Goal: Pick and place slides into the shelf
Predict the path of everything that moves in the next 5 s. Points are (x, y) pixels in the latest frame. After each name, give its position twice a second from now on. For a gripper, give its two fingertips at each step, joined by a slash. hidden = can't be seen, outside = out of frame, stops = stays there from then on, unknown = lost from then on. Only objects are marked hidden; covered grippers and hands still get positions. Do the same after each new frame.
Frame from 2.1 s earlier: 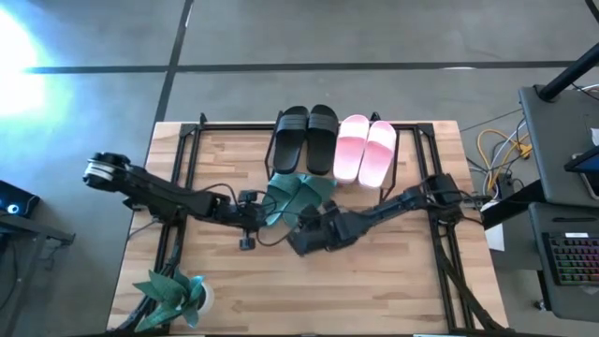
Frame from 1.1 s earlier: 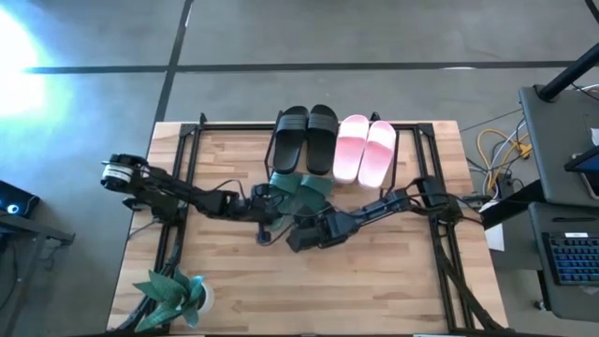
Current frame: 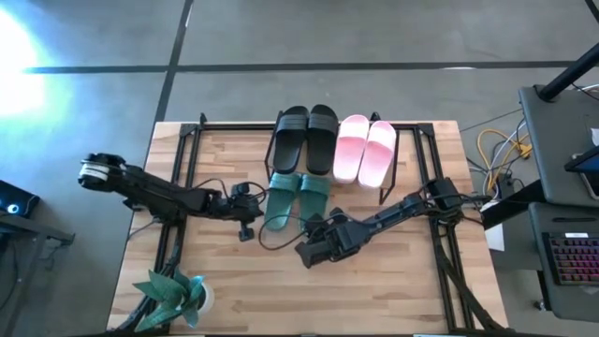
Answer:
teal slide: (282, 198) (284, 198) (284, 198) (284, 198) (284, 197) (285, 192) (287, 183) (287, 183) (287, 183) (288, 178) (288, 175)
teal slide: (313, 199) (314, 199) (314, 199) (314, 196) (314, 193) (314, 192) (314, 192) (315, 191) (316, 185) (316, 181) (316, 180)
robot's left gripper: (265, 213)/(265, 213) (270, 215)/(270, 215) (268, 213)/(268, 213) (268, 213)/(268, 213) (270, 236)/(270, 236) (279, 226)/(279, 226) (279, 219)/(279, 219) (272, 221)/(272, 221) (272, 222)/(272, 222) (281, 216)/(281, 216) (284, 211)/(284, 211)
robot's right gripper: (310, 226)/(310, 226) (312, 231)/(312, 231) (308, 242)/(308, 241) (307, 225)/(307, 224) (307, 232)/(308, 232) (308, 234)/(308, 234) (308, 236)/(308, 236) (307, 219)/(307, 219) (305, 213)/(305, 213) (305, 232)/(305, 232) (362, 223)/(363, 223)

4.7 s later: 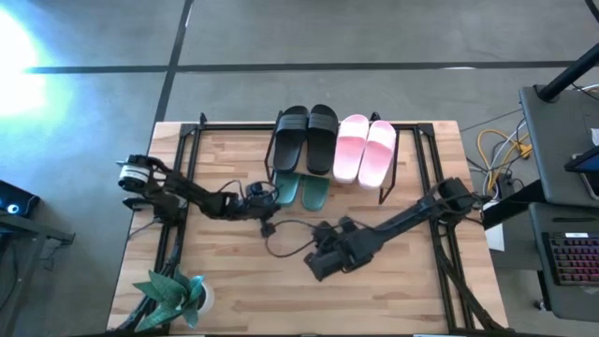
teal slide: (288, 175) (288, 175) (288, 175) (288, 175) (289, 175) (289, 175) (289, 175) (289, 173) (290, 168) (290, 164) (291, 163)
black shoe rack: (332, 155) (332, 155) (332, 155) (332, 154) (328, 149) (325, 145) stops
black slide: (322, 139) (322, 139) (322, 139) (322, 139) (316, 133) (313, 128) stops
pink slide: (351, 148) (351, 148) (351, 148) (351, 148) (345, 140) (342, 134) stops
pink slide: (377, 154) (377, 154) (377, 154) (377, 154) (372, 145) (369, 138) stops
robot's left gripper: (282, 208)/(282, 208) (284, 211)/(284, 211) (282, 212)/(282, 212) (282, 212)/(282, 212) (283, 211)/(283, 211) (283, 210)/(283, 210) (283, 213)/(283, 213) (292, 203)/(292, 203) (290, 194)/(290, 194) (279, 219)/(279, 219) (281, 208)/(281, 208)
robot's right gripper: (316, 237)/(316, 237) (375, 213)/(375, 213) (397, 193)/(397, 193) (396, 186)/(396, 186) (394, 173)/(394, 173) (392, 166)/(392, 166) (387, 180)/(387, 180) (351, 216)/(351, 216) (320, 224)/(320, 224) (315, 204)/(315, 204) (312, 199)/(312, 199)

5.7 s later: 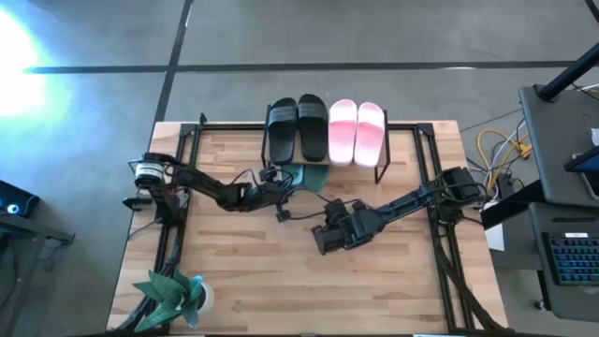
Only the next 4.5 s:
robot's left gripper: (295, 188)/(295, 188) (286, 236)/(286, 236) (254, 206)/(254, 206) (237, 195)/(237, 195) (233, 191)/(233, 191) (235, 191)/(235, 191) (238, 193)/(238, 193) (240, 195)/(240, 195) stops
robot's right gripper: (330, 214)/(330, 214) (317, 236)/(317, 236) (365, 207)/(365, 207) (390, 190)/(390, 190) (406, 185)/(406, 185) (390, 182)/(390, 182) (378, 198)/(378, 198) stops

